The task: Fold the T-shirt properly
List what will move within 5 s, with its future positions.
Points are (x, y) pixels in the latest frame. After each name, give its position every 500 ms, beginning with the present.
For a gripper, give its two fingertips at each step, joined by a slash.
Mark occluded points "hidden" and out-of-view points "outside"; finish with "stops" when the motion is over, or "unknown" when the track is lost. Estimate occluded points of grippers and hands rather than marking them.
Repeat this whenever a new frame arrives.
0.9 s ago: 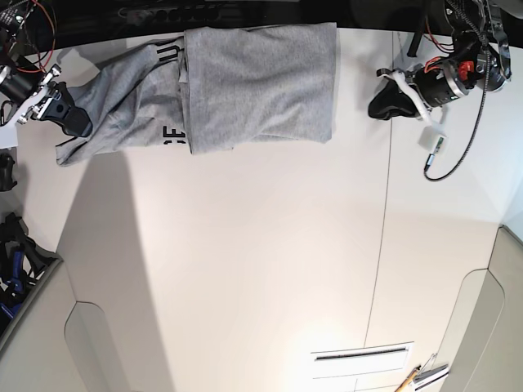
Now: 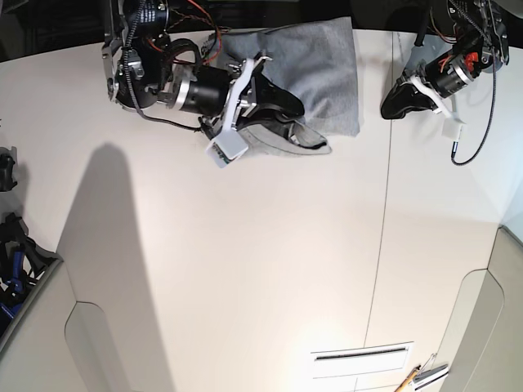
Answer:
grey T-shirt: (283, 86) (298, 87) (303, 86) (321, 85) (320, 88) (319, 89) (319, 89) (317, 97) (274, 137) (111, 163) (71, 148)
robot's left gripper: (378, 102)/(377, 101) (400, 93)/(399, 93) (397, 56)/(396, 55) (371, 64)/(370, 63) (371, 64)/(370, 64) (371, 65)/(370, 64) (379, 74)/(379, 74) (440, 102)/(440, 102) (439, 101)/(439, 101) (439, 102)/(439, 102) (440, 108)/(440, 108)
robot's right gripper: (294, 118)/(293, 119) (296, 118)/(295, 119) (307, 119)/(306, 120) (345, 104)/(344, 105) (361, 97)/(360, 98) (390, 74)/(375, 96) (347, 124)/(347, 124) (333, 66)/(333, 66) (276, 149)/(275, 149) (105, 149)/(104, 149) (60, 147)/(60, 147)

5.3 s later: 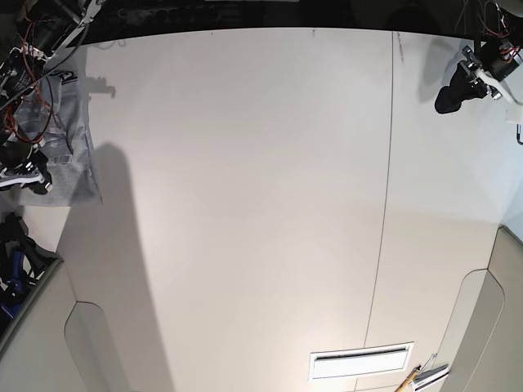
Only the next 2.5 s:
robot's left gripper: (440, 108)/(440, 108) (438, 108)/(438, 108) (430, 46)/(430, 46) outside outside outside
robot's right gripper: (40, 185)/(39, 185) (8, 218)/(8, 218) (54, 70)/(53, 70) outside outside (167, 3)/(166, 3)

